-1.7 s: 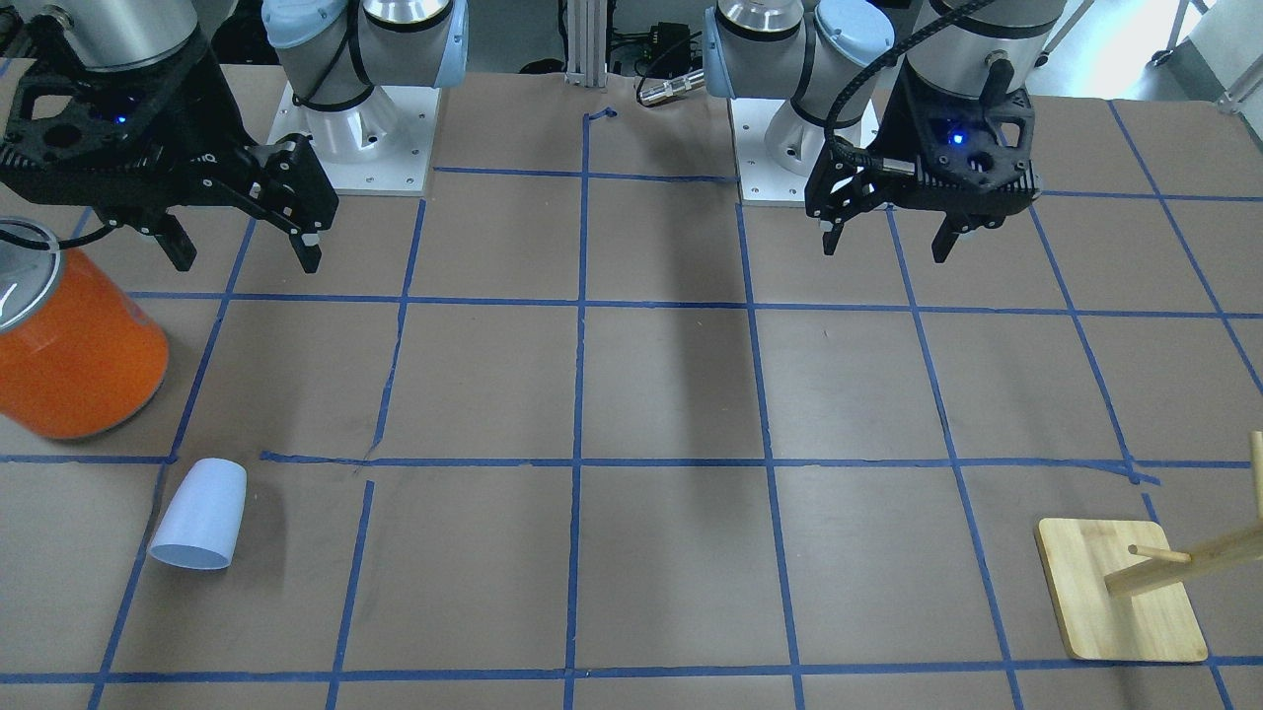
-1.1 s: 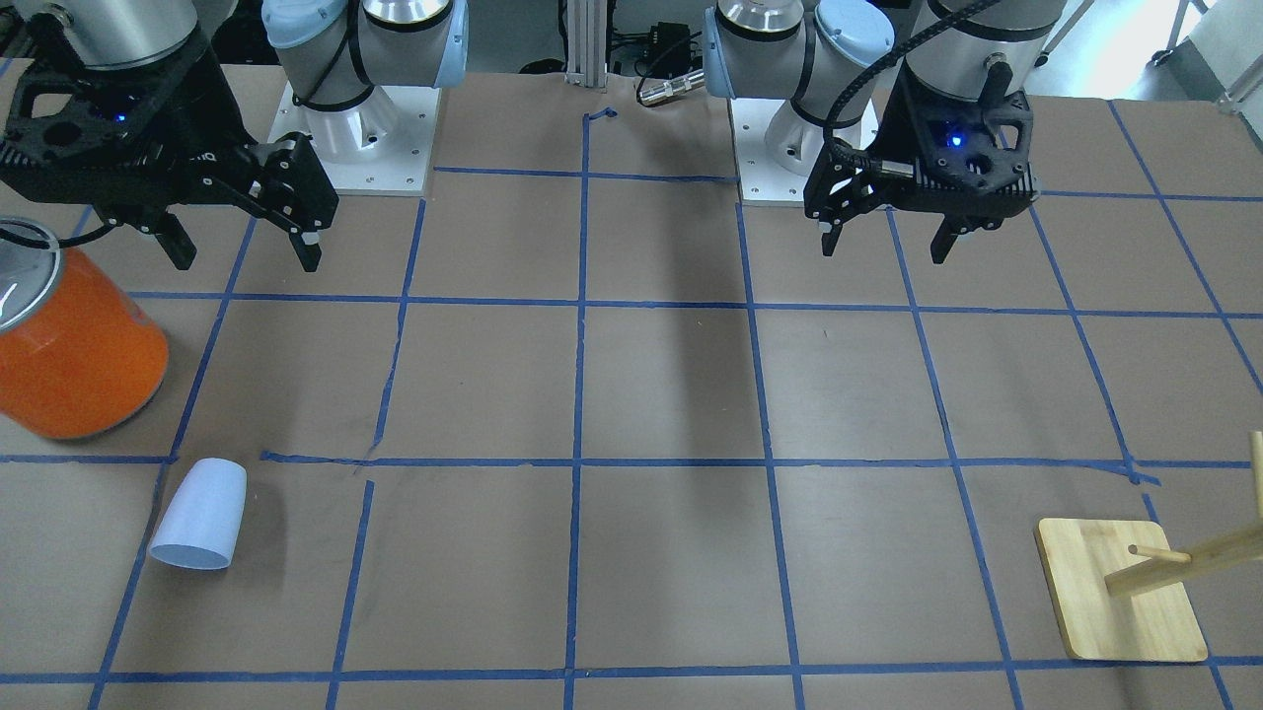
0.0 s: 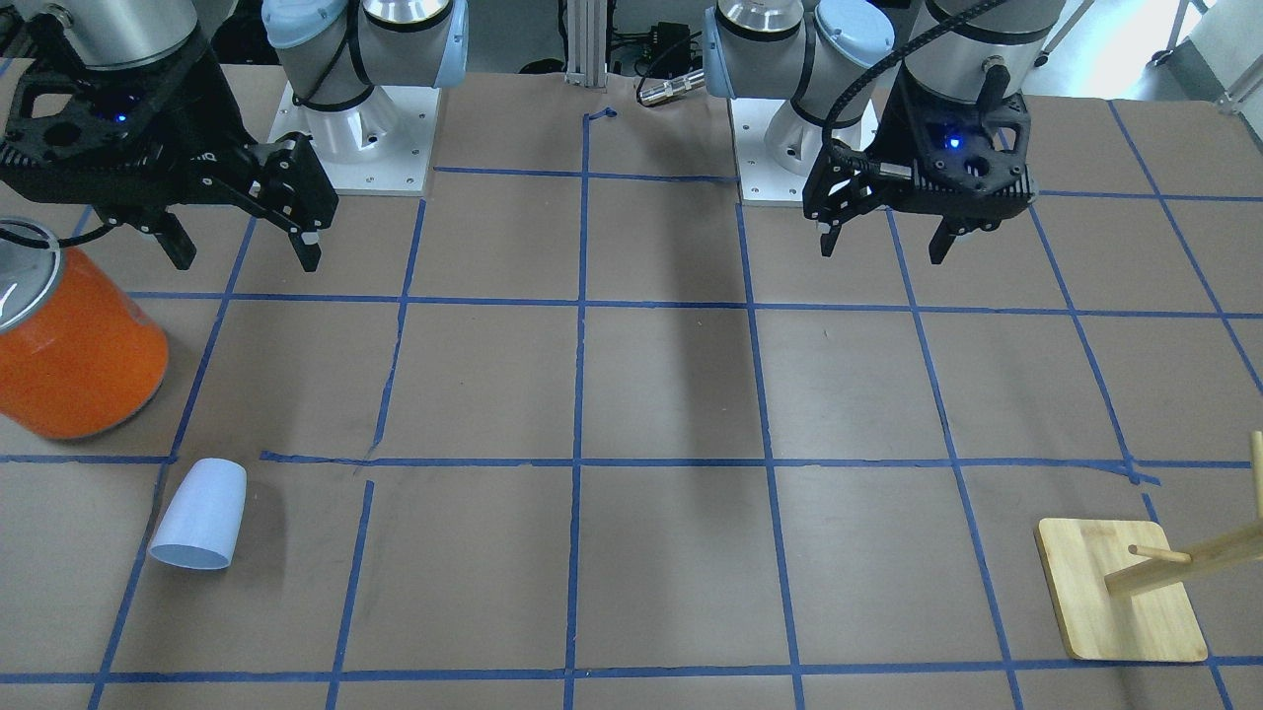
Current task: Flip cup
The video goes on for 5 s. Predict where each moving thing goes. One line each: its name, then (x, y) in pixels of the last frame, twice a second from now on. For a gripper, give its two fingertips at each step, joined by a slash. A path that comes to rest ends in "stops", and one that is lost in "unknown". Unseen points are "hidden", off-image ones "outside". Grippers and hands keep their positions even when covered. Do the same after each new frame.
light blue cup: (199, 515) (199, 515) (199, 515) (204, 515) (209, 515) (215, 515) (208, 517) (235, 524) (370, 509) (538, 486) (619, 473)
robot's right gripper: (310, 264)/(194, 262) (282, 281)/(166, 277) (241, 361)/(131, 361) (228, 475)/(132, 479) (228, 506)/(146, 507) (254, 505)/(180, 505) (254, 506)/(186, 506) (265, 506)/(200, 512) (431, 474)/(367, 500) (573, 446)/(526, 490) (629, 451)/(611, 503)

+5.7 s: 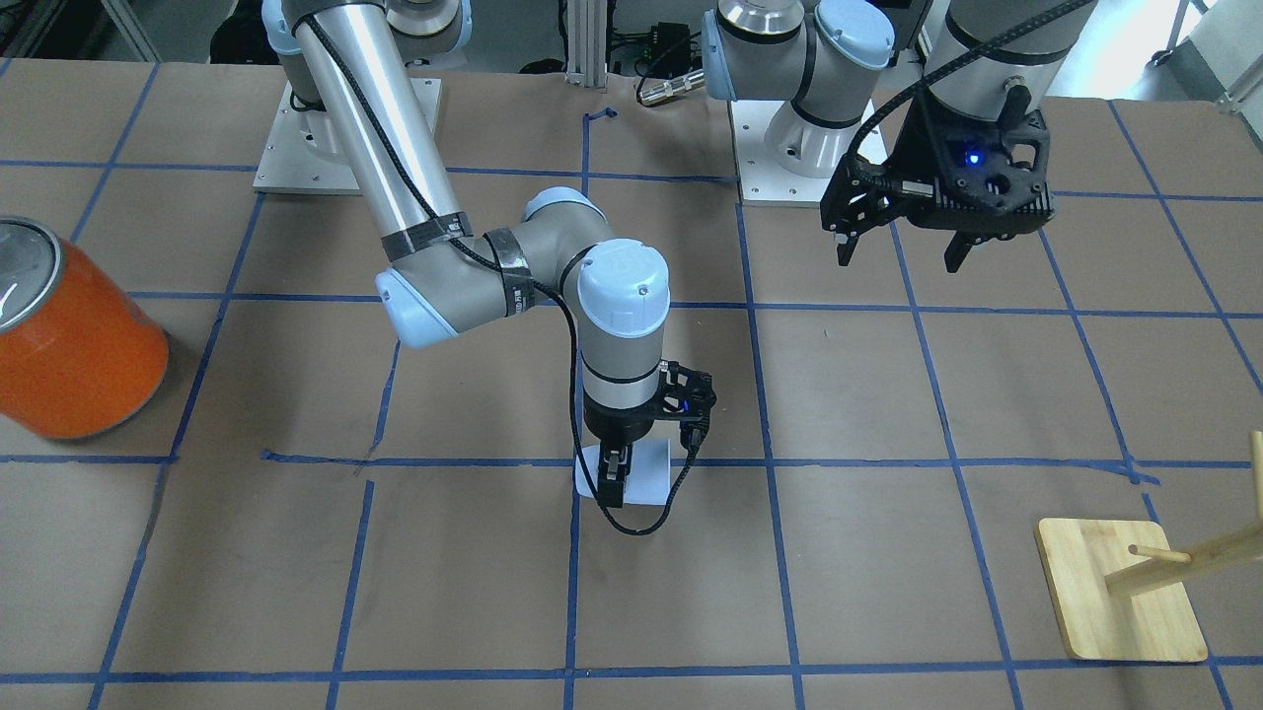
light blue cup: (624, 467) (624, 467) (624, 467) (624, 467) (624, 467) (624, 467) (624, 467) (624, 467) (620, 467) (633, 475) (682, 495)
robot's left gripper: (943, 267)/(845, 262) (944, 266)/(846, 261) (941, 272)/(846, 266) (871, 317)/(791, 303) (782, 388)/(718, 367) (713, 433)/(665, 413) (684, 469)/(643, 451) (648, 466)/(608, 446) (630, 463)/(602, 449) (616, 460)/(613, 458) (634, 473)/(632, 472)
robot's right gripper: (621, 450)/(613, 500) (619, 443)/(607, 500) (599, 397)/(581, 461) (474, 275)/(418, 335) (344, 182)/(240, 214) (348, 187)/(239, 191) (348, 193)/(242, 187) (342, 205)/(236, 195) stops

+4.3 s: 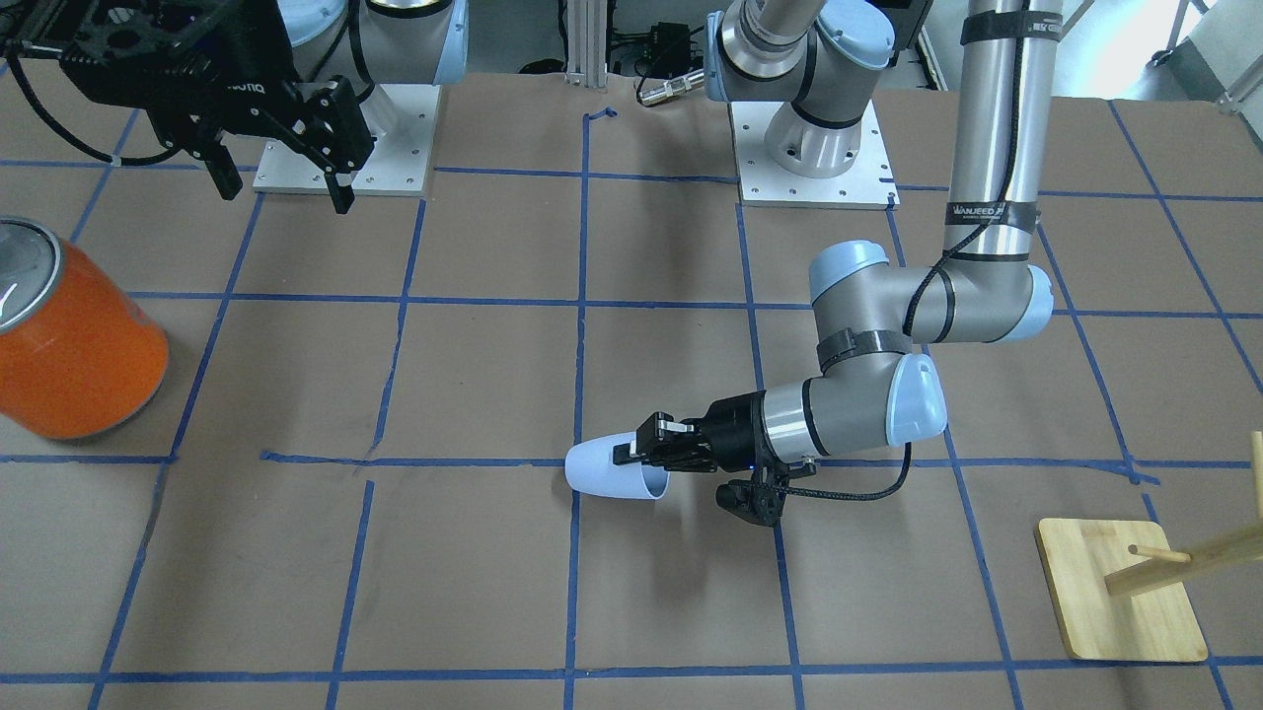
light blue cup: (616, 467) (664, 488) (717, 508) (847, 539) (923, 562) (912, 573) stops
robot's left gripper: (618, 461)/(611, 457) (620, 465)/(617, 464) (705, 493)/(701, 493) (849, 517)/(845, 516) (893, 555)/(889, 554) (889, 569)/(875, 565) (933, 550)/(859, 533) (951, 432)/(860, 417) (946, 300)/(848, 289) (927, 250)/(824, 241) (925, 248)/(823, 238)

